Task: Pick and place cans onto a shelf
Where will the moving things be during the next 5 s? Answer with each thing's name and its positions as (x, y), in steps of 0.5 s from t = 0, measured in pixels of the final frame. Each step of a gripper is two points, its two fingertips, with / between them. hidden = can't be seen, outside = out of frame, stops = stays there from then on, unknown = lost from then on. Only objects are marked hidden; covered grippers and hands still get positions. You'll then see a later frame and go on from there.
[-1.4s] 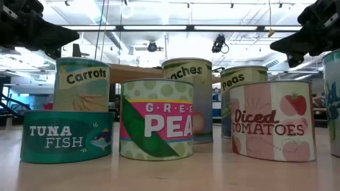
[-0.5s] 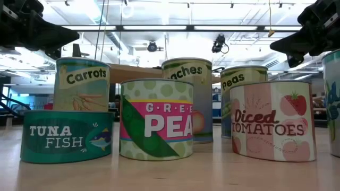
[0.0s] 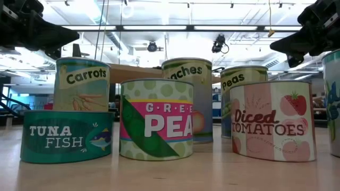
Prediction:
robot's left gripper: (78, 36)/(76, 35) (78, 35)/(76, 33) (78, 16)/(77, 12) (77, 6)/(76, 2) (78, 8)/(77, 4) outside outside outside outside outside outside
robot's right gripper: (269, 48)/(269, 48) (269, 48)/(269, 48) (268, 45)/(268, 46) (271, 3)/(271, 4) (271, 2)/(271, 3) outside/(250, 1) outside/(230, 6) (218, 11)/(220, 28) (221, 26)/(226, 41) (243, 51)/(252, 62) (241, 72)/(250, 75)

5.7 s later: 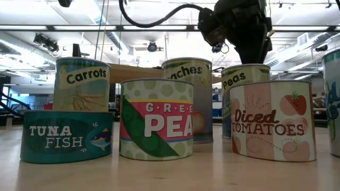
peas can: (246, 102) (249, 97) (246, 100) (242, 103) (239, 106) (239, 106) (234, 104) (230, 103) (227, 104) (224, 105) (222, 104)
robot's right gripper: (250, 82)/(252, 84) (244, 87)/(244, 87) (238, 79)/(238, 79) (227, 79)/(225, 79) (226, 59)/(215, 62) (258, 67)/(218, 71) (262, 80)/(219, 82) (255, 85)/(213, 84) (245, 83)/(205, 81) (244, 83)/(204, 84) (243, 96)/(205, 96)

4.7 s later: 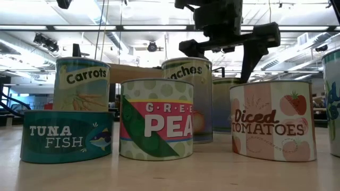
peas can: (223, 106) (222, 103) (217, 84) (203, 47) (197, 49) (197, 58) (195, 60) (193, 63) stops
robot's right gripper: (241, 88)/(202, 88) (244, 99)/(211, 99) (229, 75)/(205, 79) (208, 37)/(194, 44) (201, 44)/(192, 46) (200, 55)/(191, 56) (198, 56)/(188, 57) (195, 58)/(186, 55) (189, 55)/(182, 52) (197, 42)/(199, 43) (201, 40)/(207, 46)

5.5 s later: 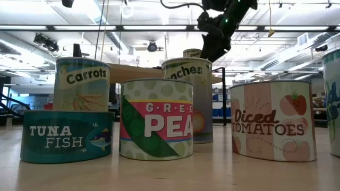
peas can: (193, 63) (191, 64) (191, 64) (189, 64) (188, 64) (188, 65) stops
robot's right gripper: (200, 62)/(207, 65) (201, 66)/(208, 66) (198, 60)/(206, 63) (194, 61)/(200, 62) (189, 67)/(194, 70) (186, 64)/(192, 67) (190, 67)/(195, 69) (190, 66)/(196, 67) (186, 63)/(193, 65) (186, 62)/(192, 65) (187, 50)/(192, 56)

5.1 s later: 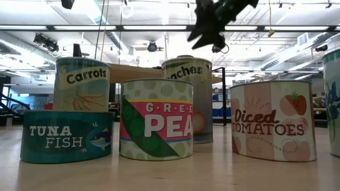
peaches can: (187, 101) (187, 101) (187, 101) (187, 101) (187, 101) (188, 100) (189, 100) (189, 101) (184, 99) (173, 42) (172, 47)
robot's right gripper: (188, 40)/(192, 48) (188, 24)/(190, 36) (181, 7)/(181, 21) (175, 16)/(175, 45) (162, 32)/(168, 51) (165, 57)/(176, 72) (173, 69)/(181, 79) (173, 86)/(183, 92) (177, 87)/(173, 89) (173, 31)/(164, 39) (172, 39)/(164, 43)

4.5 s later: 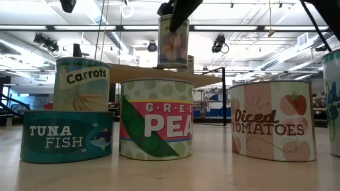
peaches can: (173, 42) (172, 47) (171, 54) (169, 58) (169, 61) stops
robot's left gripper: outside outside outside outside outside outside outside outside outside outside (89, 8)/outside
robot's right gripper: (173, 31)/(164, 39) (172, 39)/(164, 43) (170, 47)/(164, 50) (168, 55)/(162, 56) (166, 58)/(160, 54) (164, 50)/(161, 45) (177, 55)/(173, 50) (177, 56)/(174, 50) (179, 53)/(177, 47) (166, 25)/(167, 32) (198, 5)/(199, 19)

